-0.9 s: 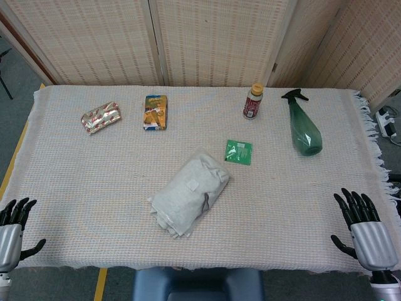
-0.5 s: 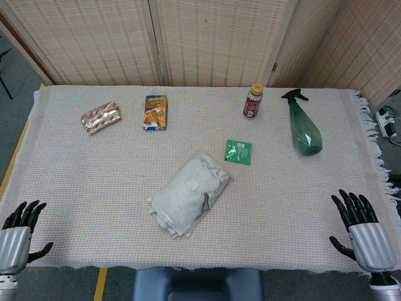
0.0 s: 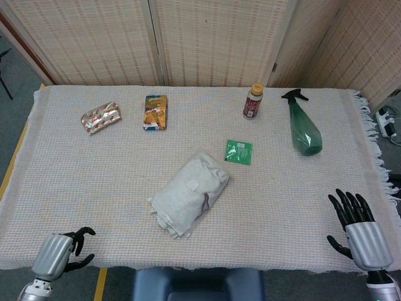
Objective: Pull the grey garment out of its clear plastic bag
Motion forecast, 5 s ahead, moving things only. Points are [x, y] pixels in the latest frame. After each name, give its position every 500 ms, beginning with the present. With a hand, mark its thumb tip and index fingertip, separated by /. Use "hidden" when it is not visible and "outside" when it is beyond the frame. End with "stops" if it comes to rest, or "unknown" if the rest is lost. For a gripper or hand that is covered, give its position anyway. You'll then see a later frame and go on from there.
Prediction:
left robot hand: [93, 255]/[95, 234] [140, 253]/[142, 243] [166, 250]/[167, 238] [177, 244]/[178, 234] [176, 239]/[177, 230] [176, 237]/[175, 232] [174, 236]/[174, 233] [170, 237]/[169, 234] [165, 237]/[164, 233] [161, 233]/[159, 230] [158, 230]/[157, 226]
right robot hand: [328, 236]/[329, 196] [330, 236]/[331, 194] [333, 234]/[335, 192] [338, 232]/[342, 190] [338, 233]/[342, 191] [337, 233]/[341, 191] [335, 234]/[338, 192] [322, 232]/[320, 191] [278, 211]/[273, 185] [248, 202]/[246, 185] [236, 194]/[237, 184]

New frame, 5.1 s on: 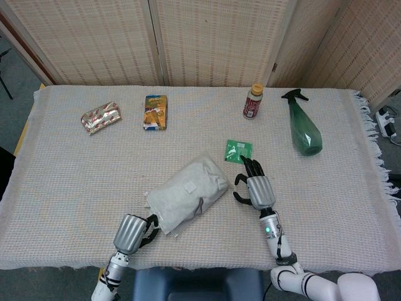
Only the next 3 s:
grey garment: [185, 194] [184, 194] [183, 192] [177, 192] [160, 196] [132, 194] [127, 194]
clear plastic bag: [188, 193] [186, 192] [186, 191] [197, 184] [219, 173] [246, 171] [253, 178]
left robot hand: [158, 229]/[156, 226] [155, 225]/[153, 222] [152, 223]/[150, 219] [129, 218]/[127, 214] [88, 211]/[86, 208] [47, 210]/[44, 207] [67, 219]/[51, 196]
right robot hand: [234, 193]/[236, 184] [227, 189]/[228, 182] [226, 187]/[228, 183] [238, 183]/[240, 179] [260, 178]/[263, 174] [286, 178]/[290, 175] [300, 192]/[306, 159]

